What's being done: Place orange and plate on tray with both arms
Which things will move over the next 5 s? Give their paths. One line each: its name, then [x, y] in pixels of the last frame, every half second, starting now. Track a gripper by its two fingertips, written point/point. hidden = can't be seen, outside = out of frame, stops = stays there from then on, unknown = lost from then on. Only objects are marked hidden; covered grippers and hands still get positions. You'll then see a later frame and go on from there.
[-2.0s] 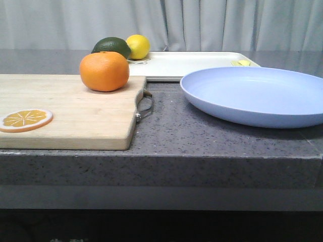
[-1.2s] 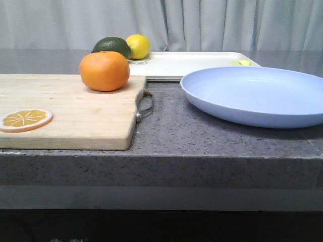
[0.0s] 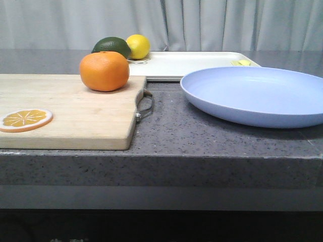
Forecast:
whole orange: [104, 71] [104, 71] [104, 71] [104, 71] [104, 71] [106, 70] [119, 57] [163, 53] [201, 66] [240, 79] [249, 82]
robot's left gripper: outside outside outside outside [96, 36]/[128, 43] [103, 63]/[132, 72] [113, 52]/[139, 59] [187, 15]/[217, 19] [243, 54]/[277, 63] [241, 63]/[280, 75] [234, 28]/[277, 35]

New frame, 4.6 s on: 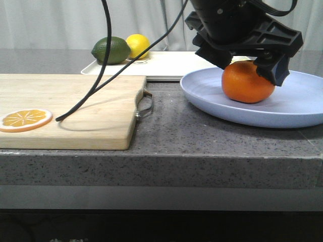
whole orange: [249, 82] [249, 82] [249, 82] [249, 82] [249, 82] [249, 82] [249, 82] [247, 81] [244, 83] [241, 76] [235, 47]
light blue plate: [260, 96] [260, 96] [260, 96] [260, 96] [260, 96] [260, 96] [260, 96] [258, 96] [255, 96] [250, 86] [245, 56]
robot's left gripper: [241, 63]/[280, 75] outside outside outside outside outside outside outside outside outside outside

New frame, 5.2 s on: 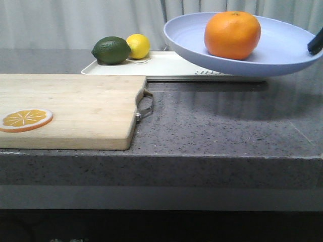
whole orange: [233, 35] [196, 37] [181, 53] [175, 57] stops
light blue plate: [243, 44] [191, 37] [180, 54] [176, 60] stops
robot's right gripper: outside [253, 39]/[255, 42] [230, 54]/[233, 56] [229, 42]/[239, 50] outside outside outside outside outside stops

